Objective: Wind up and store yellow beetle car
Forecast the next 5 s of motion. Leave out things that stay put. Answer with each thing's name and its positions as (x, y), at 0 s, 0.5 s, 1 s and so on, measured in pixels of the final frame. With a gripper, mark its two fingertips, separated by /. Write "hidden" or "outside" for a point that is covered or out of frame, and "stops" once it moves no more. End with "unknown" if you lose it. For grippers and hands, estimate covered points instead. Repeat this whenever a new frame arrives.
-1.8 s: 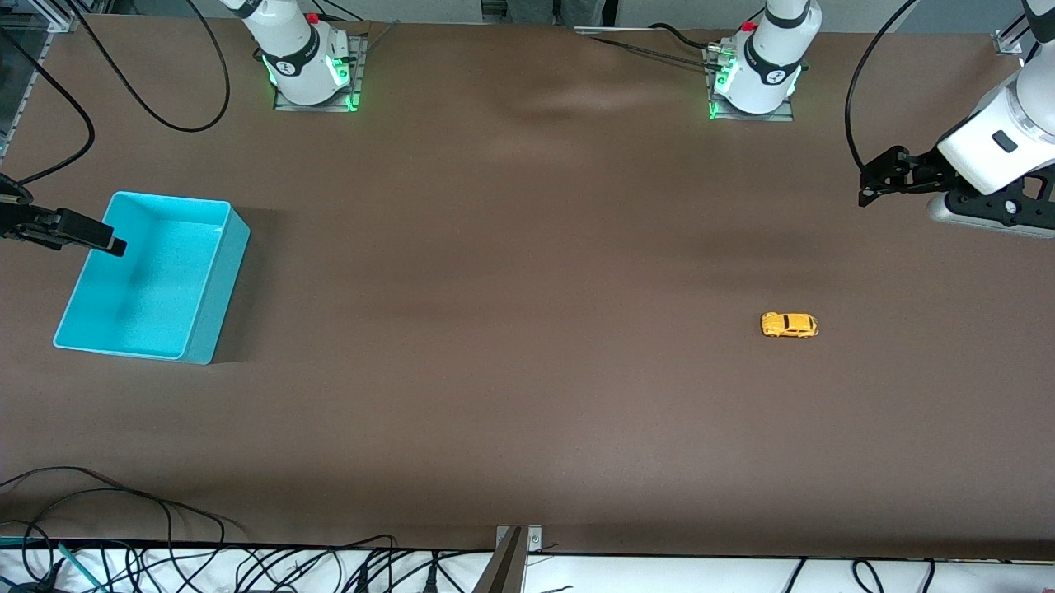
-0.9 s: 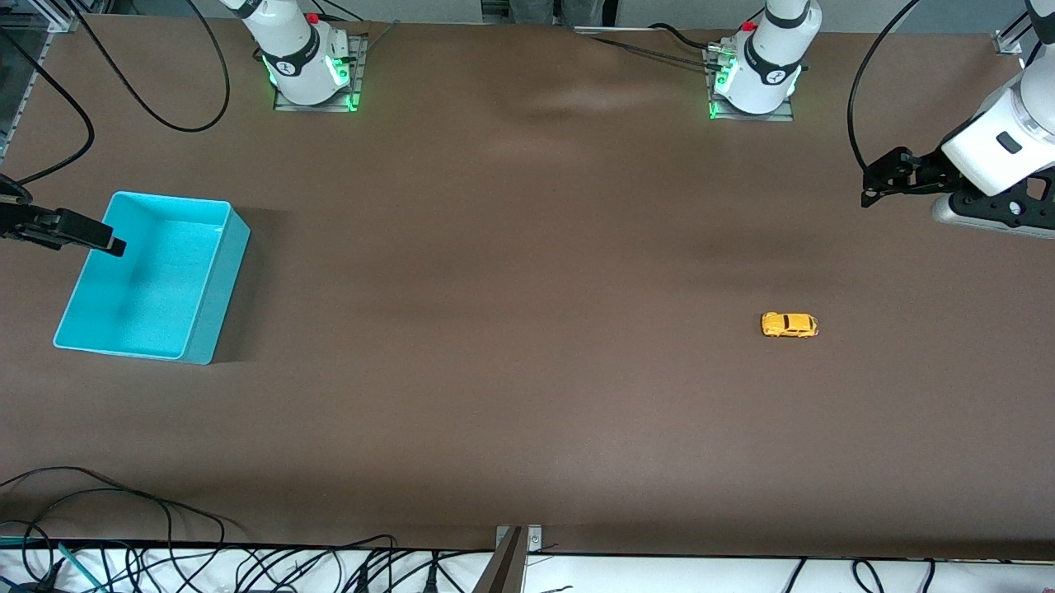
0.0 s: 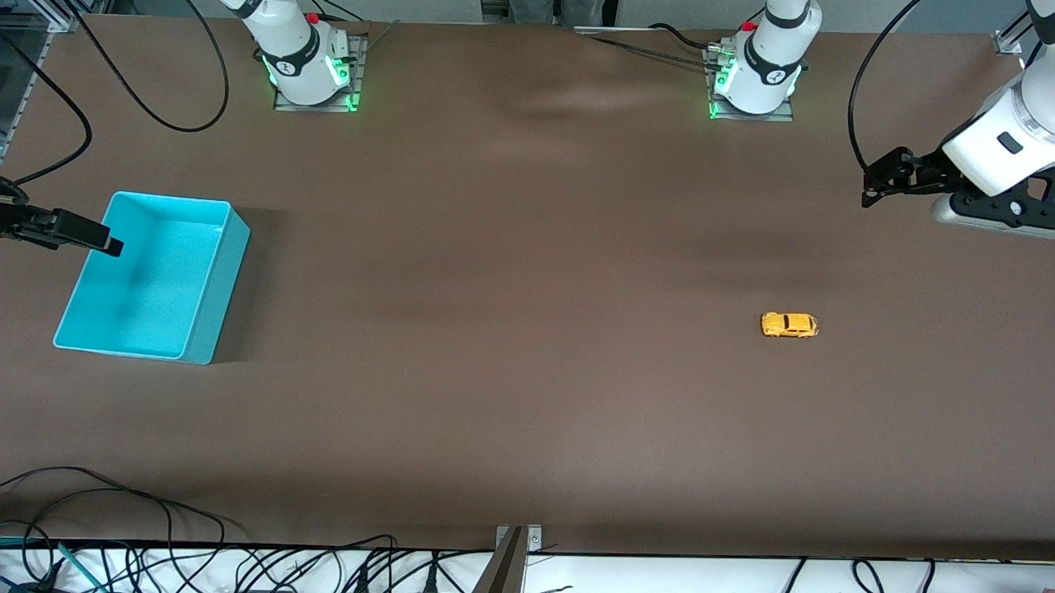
robot's left gripper: (867, 201)/(933, 211) (867, 201)/(933, 211) (867, 201)/(933, 211) (867, 201)/(933, 212) (865, 199)/(929, 214) (883, 232)/(941, 265) (863, 266)/(904, 311) (821, 275)/(845, 321) (805, 294)/(813, 339) (802, 302)/(805, 345) (797, 303)/(799, 344)

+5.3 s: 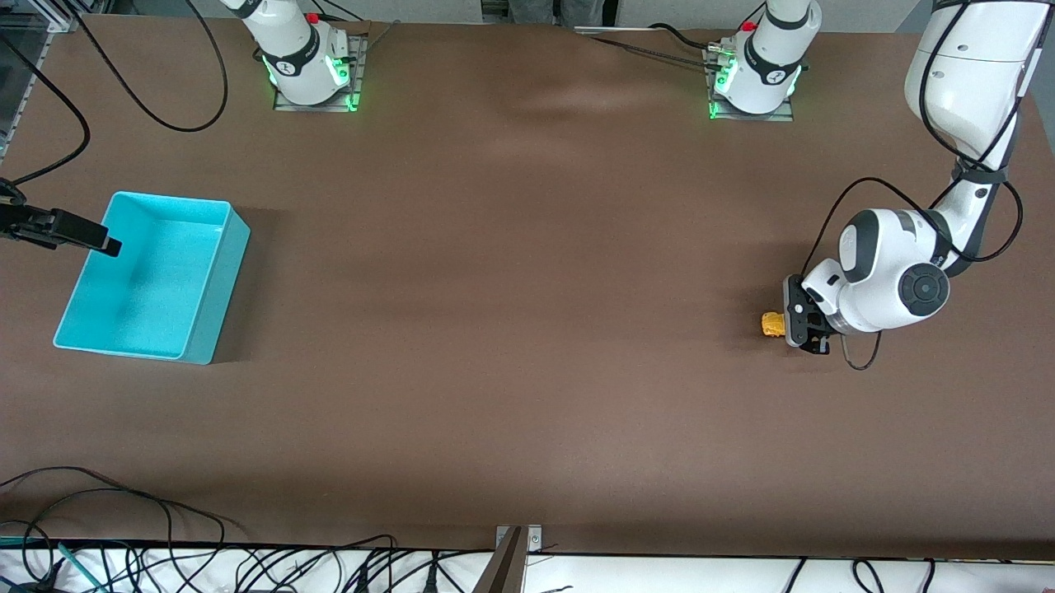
yellow toy beetle car: (790, 324) (790, 324) (801, 324) (860, 326) (898, 325) (910, 324) (909, 324) (797, 315) (607, 297) (338, 270) (275, 270)
robot's left gripper: (793, 310)/(794, 337) (792, 314)/(793, 334) (803, 314)/(805, 333) (862, 316)/(864, 336) (902, 316)/(905, 335) (917, 316)/(920, 335) (920, 316)/(922, 336) (926, 307)/(931, 349) (947, 299)/(952, 345) (957, 292)/(967, 344) (948, 277)/(969, 331)
robot's right gripper: (60, 244)/(116, 250) (60, 244)/(116, 250) (60, 244)/(116, 250) (60, 243)/(116, 250) (59, 243)/(115, 250) (59, 243)/(116, 250) (59, 243)/(116, 250) (60, 244)/(116, 250) (61, 244)/(116, 251) (72, 251)/(128, 255) (102, 283)/(158, 273)

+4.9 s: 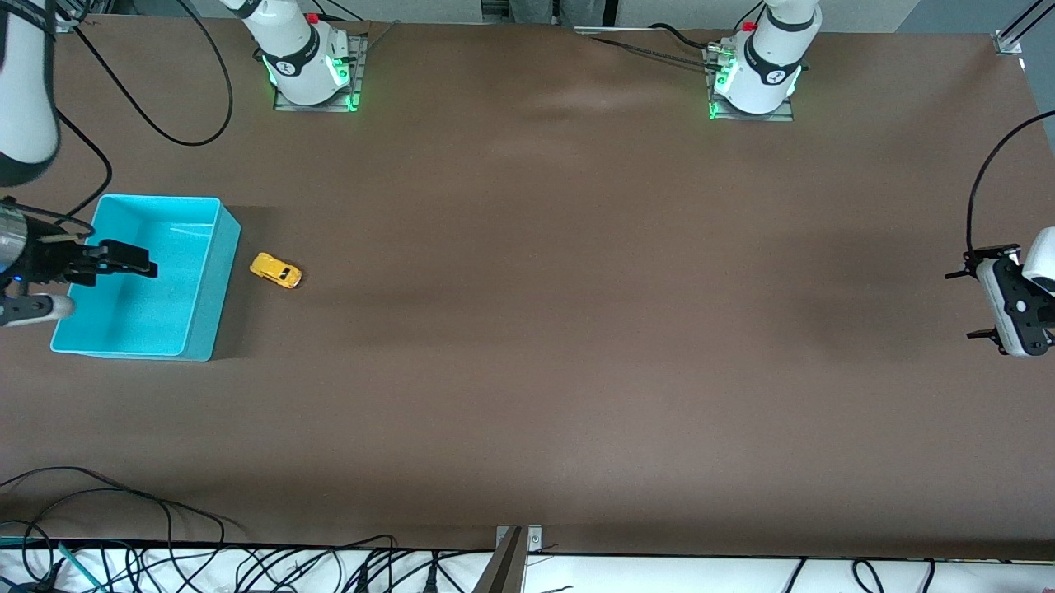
yellow toy beetle car: (275, 270) (275, 270) (275, 270) (275, 270) (275, 270) (273, 271) (260, 277) (218, 280) (153, 271) (158, 267) (163, 267)
robot's left gripper: (954, 280)/(973, 333) (912, 257)/(950, 307) (862, 220)/(919, 252) (861, 199)/(923, 214) (854, 194)/(920, 200) (857, 191)/(924, 196) stops
robot's right gripper: (94, 277)/(150, 270) (178, 318)/(223, 291) (253, 314)/(282, 278) (261, 293)/(283, 256) (258, 287)/(278, 250) (264, 283)/(279, 254) (267, 284)/(276, 266) (207, 290)/(220, 270) (123, 277)/(138, 259) (155, 270)/(170, 254) (158, 266)/(172, 252)

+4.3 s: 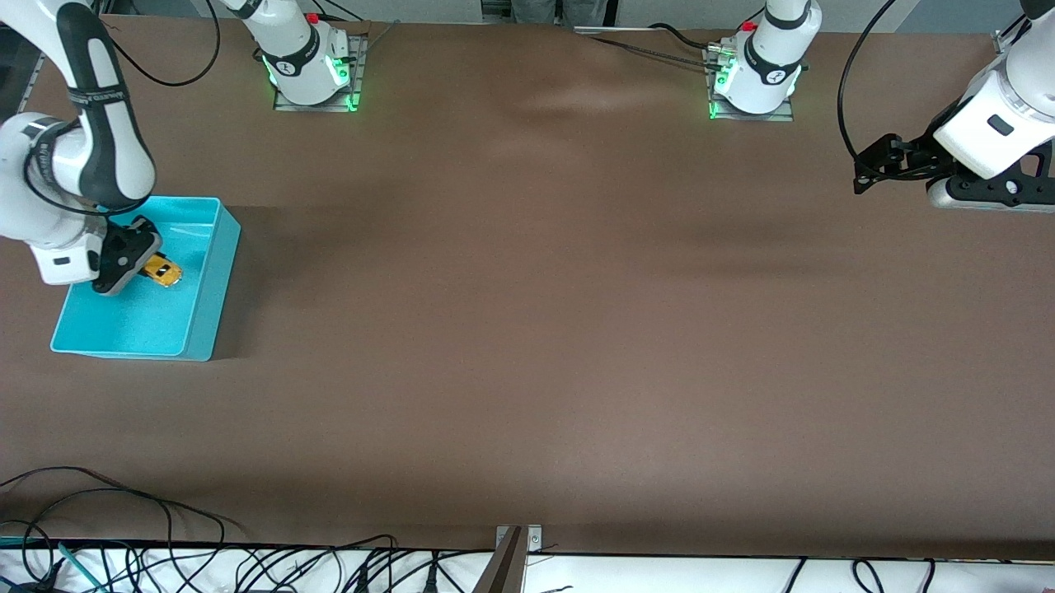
robot's right gripper: (146, 273)/(160, 257) (157, 267)/(171, 252) (160, 267)/(174, 252) (147, 280)/(167, 261) (102, 292)/(128, 268) (88, 299)/(130, 284) (80, 301)/(135, 290) (65, 285)/(128, 276) (55, 276)/(119, 268) (35, 252)/(102, 249) (32, 233)/(99, 230)

